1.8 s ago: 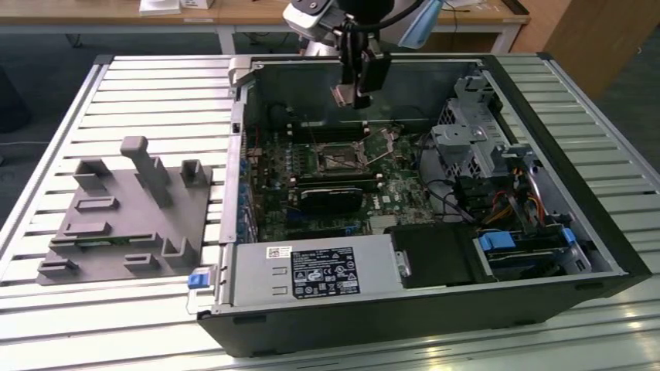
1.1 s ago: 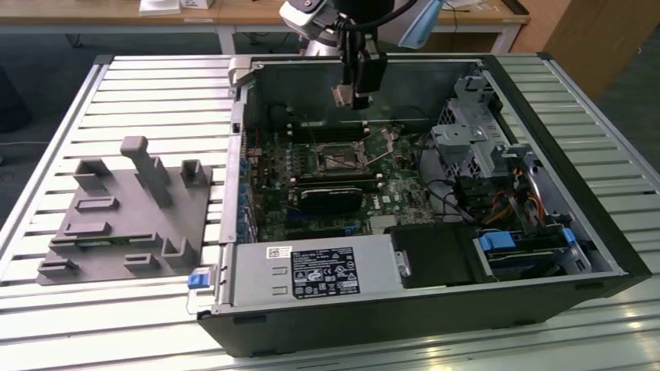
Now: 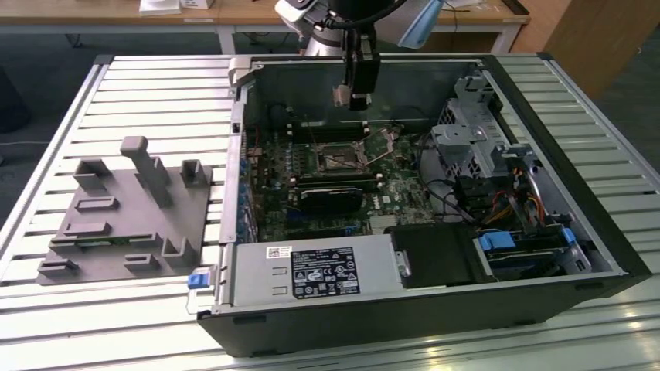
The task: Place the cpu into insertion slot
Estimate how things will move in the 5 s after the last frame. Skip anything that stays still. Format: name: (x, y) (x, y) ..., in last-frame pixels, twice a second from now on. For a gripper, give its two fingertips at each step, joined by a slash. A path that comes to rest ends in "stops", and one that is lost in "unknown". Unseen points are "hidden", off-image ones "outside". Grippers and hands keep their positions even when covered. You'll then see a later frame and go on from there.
square silver CPU: (352, 95) (352, 96) (352, 97) (353, 98) (354, 100) (354, 103) (353, 106) (353, 110) (352, 113) stops
gripper: (356, 119)/(352, 99) (356, 119)/(353, 99) (355, 119)/(354, 100) (356, 121)/(354, 101) (357, 123)/(354, 103) (357, 125)/(354, 105) (356, 127)/(354, 107) (356, 131)/(353, 111) (356, 135)/(352, 115) stops

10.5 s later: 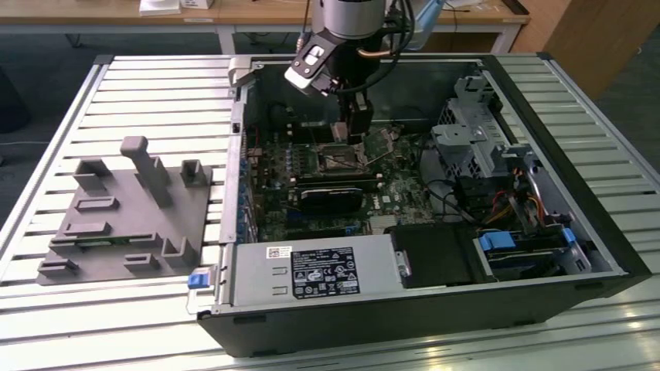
square silver CPU: (349, 131) (349, 133) (348, 135) (348, 137) (347, 140) (347, 142) (346, 144) stops
gripper: (353, 150)/(347, 131) (352, 152)/(346, 133) (352, 153)/(346, 135) (351, 155)/(345, 137) (350, 158)/(345, 140) (350, 159)/(344, 142) (349, 161)/(344, 143) stops

